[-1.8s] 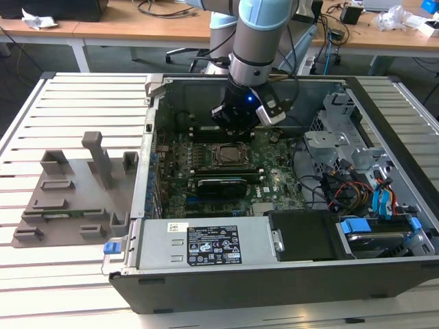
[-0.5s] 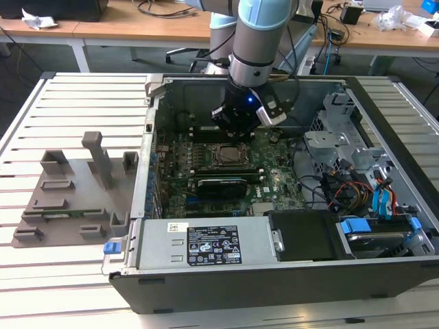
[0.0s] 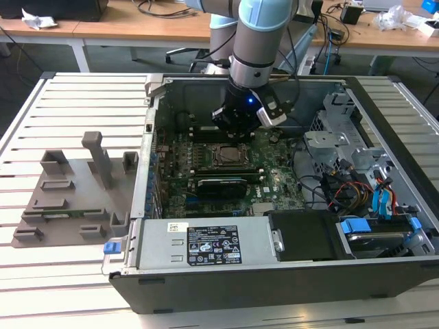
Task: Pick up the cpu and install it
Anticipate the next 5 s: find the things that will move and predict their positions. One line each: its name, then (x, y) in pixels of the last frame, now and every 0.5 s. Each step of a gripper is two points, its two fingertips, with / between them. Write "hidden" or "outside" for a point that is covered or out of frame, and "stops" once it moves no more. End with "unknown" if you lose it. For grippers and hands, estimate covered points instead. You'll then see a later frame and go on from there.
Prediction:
gripper: (234, 145)/(234, 145) (234, 143)/(234, 143) (235, 139)/(235, 139) (235, 144)/(235, 144) (235, 148)/(235, 148) (235, 149)/(235, 149) (236, 143)/(236, 143) (237, 140)/(236, 140) (237, 134)/(237, 134) (238, 130)/(238, 130) (239, 125)/(239, 125)

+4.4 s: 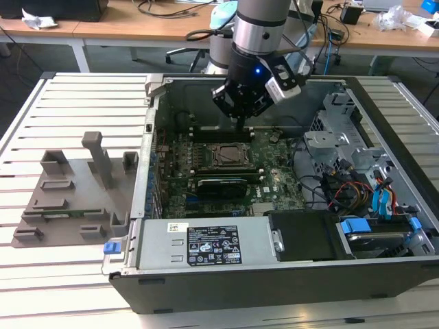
gripper: (238, 130)/(238, 130) (239, 126)/(238, 126) (240, 120)/(239, 120) (240, 116)/(240, 116) (241, 110)/(241, 110) (242, 106)/(241, 106) (242, 105)/(242, 105) (242, 105)/(242, 105) (242, 105)/(242, 105) (242, 106)/(242, 106) (243, 108)/(242, 108)

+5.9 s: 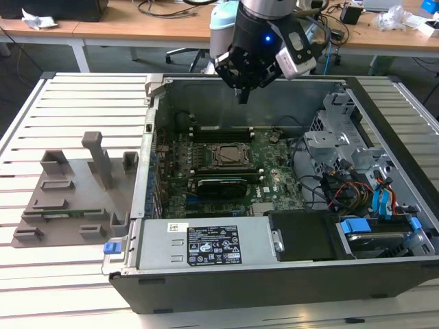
gripper: (242, 102)/(241, 102) (241, 96)/(241, 96) (241, 97)/(241, 97) (242, 105)/(241, 105) (243, 113)/(242, 113) (243, 119)/(243, 119) (243, 122)/(243, 122) (244, 124)/(243, 124) (244, 127)/(243, 127) (244, 129)/(244, 129) (244, 131)/(244, 131)

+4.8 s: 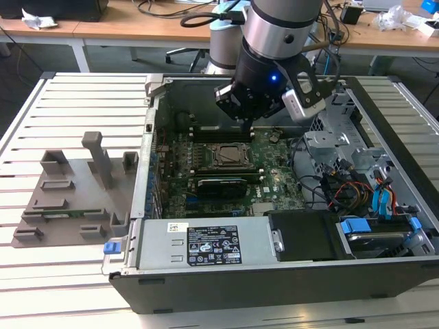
gripper: (244, 130)/(244, 130) (244, 133)/(243, 133) (243, 139)/(242, 139) (242, 143)/(241, 143) (241, 147)/(241, 147) (240, 151)/(240, 151) (240, 153)/(240, 153) (240, 155)/(239, 155) (239, 158)/(239, 158) (239, 161)/(238, 161) (237, 162)/(237, 162)

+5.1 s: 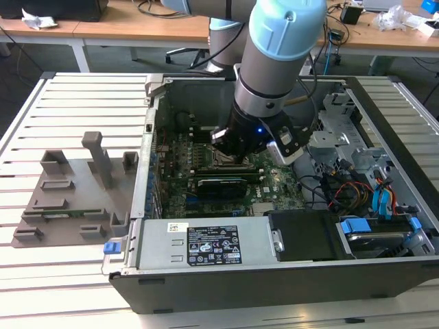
gripper: (237, 162)/(236, 162) (233, 161)/(233, 161) (226, 163)/(225, 163) (221, 166)/(221, 166) (212, 167)/(212, 167) (209, 166)/(209, 166) (209, 166)/(208, 166) (209, 167)/(208, 167) (209, 165)/(209, 165) (213, 162)/(212, 162) (218, 159)/(218, 159)

